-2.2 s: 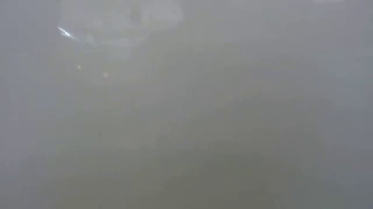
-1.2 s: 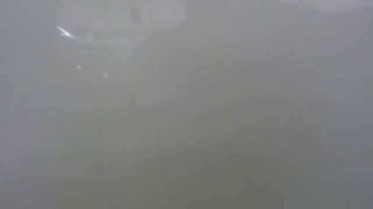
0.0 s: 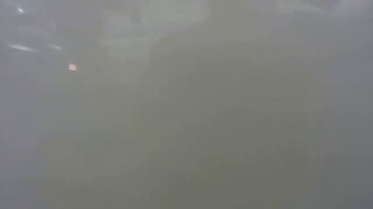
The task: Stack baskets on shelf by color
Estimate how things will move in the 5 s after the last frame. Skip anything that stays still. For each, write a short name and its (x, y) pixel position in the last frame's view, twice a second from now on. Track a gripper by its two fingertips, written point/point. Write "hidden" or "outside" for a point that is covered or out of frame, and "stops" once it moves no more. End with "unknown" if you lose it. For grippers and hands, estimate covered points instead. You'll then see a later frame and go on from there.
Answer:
robot's left gripper: (152, 27)/(150, 20) outside (185, 19)/(187, 13) (187, 17)/(190, 9) outside (228, 9)/outside (225, 25)/(233, 6) (225, 34)/(233, 19) (225, 40)/(234, 27) (224, 46)/(233, 33) (224, 49)/(232, 38)

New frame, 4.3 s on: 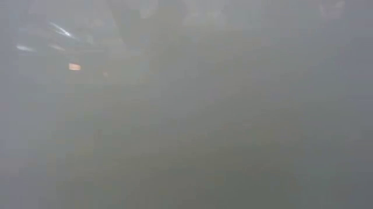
robot's left gripper: (224, 45)/(233, 32) (224, 48)/(232, 36) (224, 51)/(232, 40) (223, 54)/(232, 44) (223, 54)/(232, 43) (198, 13)/(203, 2) (182, 25)/(186, 23) (179, 50)/(182, 49) (178, 53)/(180, 53) (175, 58)/(177, 58) (166, 74)/(168, 76)
robot's right gripper: outside outside outside outside outside outside outside (250, 21)/(250, 21) (251, 35)/(251, 35) (259, 41)/(259, 41) (260, 40)/(259, 41)

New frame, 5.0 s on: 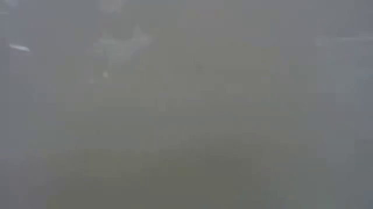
white plastic bin: (186, 105) (186, 105) (186, 105) (186, 105) (186, 105) (186, 105) (186, 102) (190, 46) (226, 7) (243, 24) (248, 34)
robot's left gripper: (166, 74)/(168, 76) (169, 52)/(172, 54) (170, 38)/(173, 38) (165, 20)/(169, 18) (153, 54)/(156, 53) (122, 89)/(127, 90) (128, 78)/(133, 76) (138, 68)/(142, 66) (149, 36)/(154, 32) (161, 29)/(166, 24) (174, 35)/(178, 29)
robot's right gripper: (260, 40)/(259, 41) (261, 54)/(259, 55) outside/(265, 1) (269, 23)/(258, 30) (271, 42)/(251, 42) (291, 50)/(260, 46) (309, 103)/(275, 97) (274, 92)/(273, 91) outside (253, 32)/(253, 32) (258, 38)/(258, 38)

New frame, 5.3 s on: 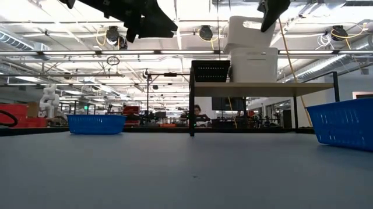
white plastic bin: (249, 36) (252, 39) (253, 48) (254, 56) (254, 60) stops
blue plastic basket: (358, 124) (358, 124) (358, 124) (358, 124) (358, 124) (358, 124) (358, 124) (359, 119) (343, 114) (319, 115) (303, 124)
robot's left gripper: (174, 34)/(178, 28) (174, 33)/(178, 28) (174, 34)/(178, 28) (174, 33)/(178, 27) (174, 33)/(178, 28) (175, 34)/(178, 28) (171, 42)/(174, 38) (170, 45)/(174, 40) stops
robot's right gripper: (260, 38)/(260, 38) (263, 41)/(263, 41) (265, 40)/(263, 40) (257, 18)/(257, 19) (248, 17)/(247, 18) (279, 22)/(274, 24) outside/(372, 79) outside outside (372, 104)/(350, 99) (348, 119)/(332, 113)

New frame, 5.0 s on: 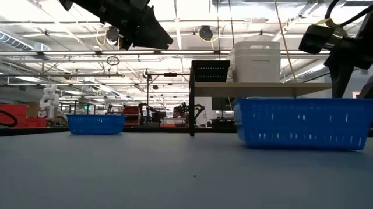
blue plastic basket: (303, 124) (287, 124) (280, 117) (272, 110) (268, 106) hidden (285, 26) (295, 59) (297, 70) (298, 72) (299, 74)
robot's right gripper: (348, 119)/(332, 113) (327, 112)/(322, 110) (323, 109)/(318, 107) (318, 124)/(304, 119) (303, 26)/(302, 26) outside (291, 28)/(290, 28) (303, 62)/(303, 62) (303, 72)/(303, 72) (307, 70)/(303, 68) (308, 63)/(304, 61)

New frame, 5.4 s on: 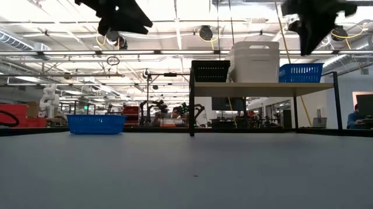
blue plastic basket: hidden hidden hidden hidden hidden hidden (69, 100) (135, 77) (218, 49) (287, 29) (298, 45)
robot's left gripper: (149, 31)/(153, 25) (124, 54)/(127, 45) (16, 56)/(6, 33) (19, 91)/(24, 84) outside outside (11, 77)/(15, 72) (73, 47)/(73, 42) (94, 42)/(93, 40) (122, 24)/(123, 21) (119, 21)/(119, 18)
robot's right gripper: (303, 62)/(299, 62) (262, 7)/(253, 11) (187, 34)/(174, 37) (51, 55)/(47, 44) outside outside (78, 129)/(78, 129) (285, 12)/(285, 13) (313, 12)/(313, 12) (293, 39)/(293, 39) (304, 49)/(304, 49)

